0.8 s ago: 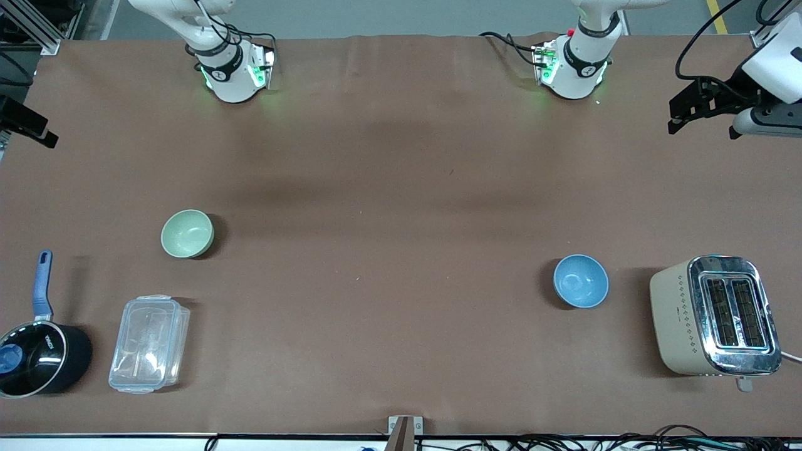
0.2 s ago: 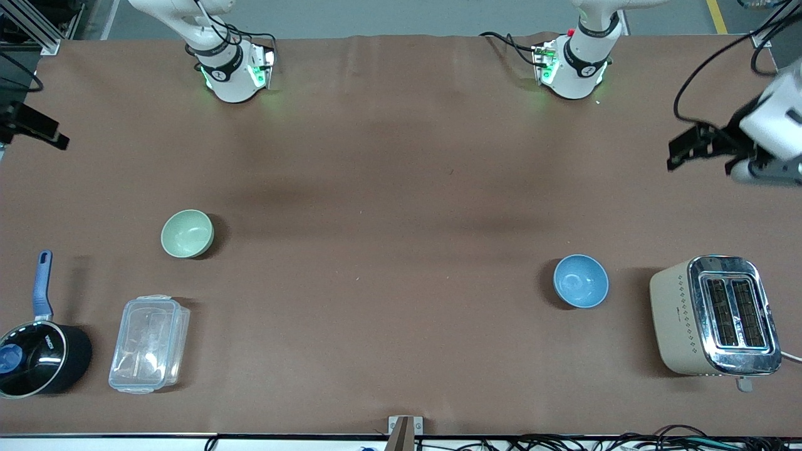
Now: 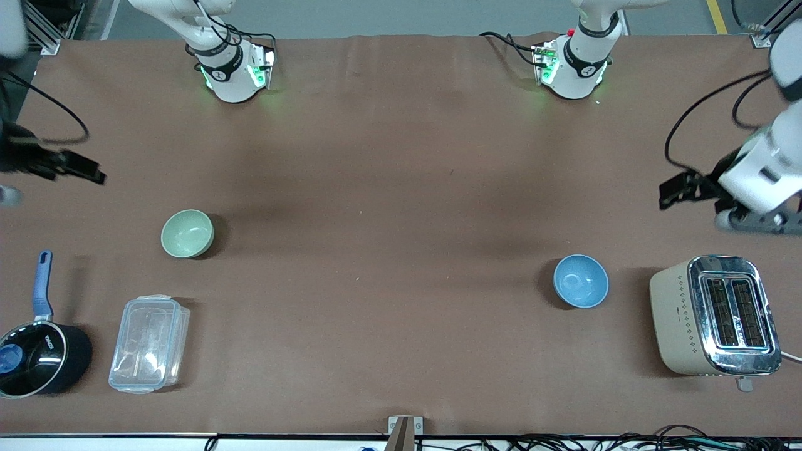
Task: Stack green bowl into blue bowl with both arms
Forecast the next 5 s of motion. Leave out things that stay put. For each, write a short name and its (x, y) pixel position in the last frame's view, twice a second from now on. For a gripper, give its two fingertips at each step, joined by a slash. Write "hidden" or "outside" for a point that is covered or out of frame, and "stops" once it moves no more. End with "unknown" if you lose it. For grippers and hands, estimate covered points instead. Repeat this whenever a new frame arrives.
green bowl: (187, 234) (187, 234) (187, 234) (187, 234) (184, 236) (175, 237) (170, 240) (223, 246) (333, 229) (398, 227) (401, 233)
blue bowl: (581, 281) (581, 281) (581, 281) (577, 281) (524, 273) (444, 256) (393, 242) stops
robot's left gripper: (662, 208)/(713, 211) (623, 268)/(664, 270) (596, 278)/(624, 280) (594, 283)/(601, 283) (570, 288)/(572, 289) (467, 257)/(469, 258) (412, 243)/(415, 243) (414, 257)/(442, 255) (528, 268)/(571, 264) (636, 238)/(687, 235) (680, 180)/(739, 181)
robot's right gripper: (59, 177)/(103, 181) (121, 220)/(156, 222) (143, 240)/(175, 242) (161, 237)/(189, 239) (168, 239)/(179, 239) (152, 238)/(154, 238) (145, 241)/(147, 241) (199, 244)/(201, 244) (305, 222)/(307, 223) (375, 218)/(377, 219) (378, 224)/(380, 225)

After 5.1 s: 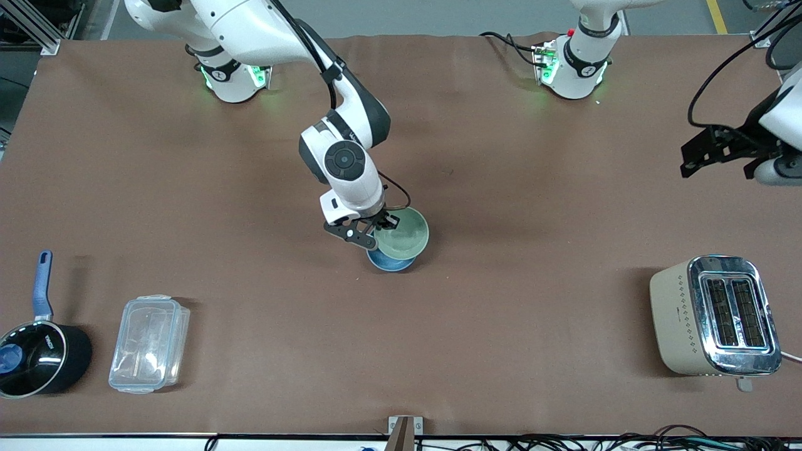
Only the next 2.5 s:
robot's left gripper: (685, 174)/(743, 175) (694, 147)/(751, 149) (679, 147)/(735, 151) stops
robot's right gripper: (378, 225)/(380, 225) (367, 229)/(384, 236) (294, 236)/(328, 253) (139, 216)/(182, 228) outside/(45, 161) outside/(45, 154)

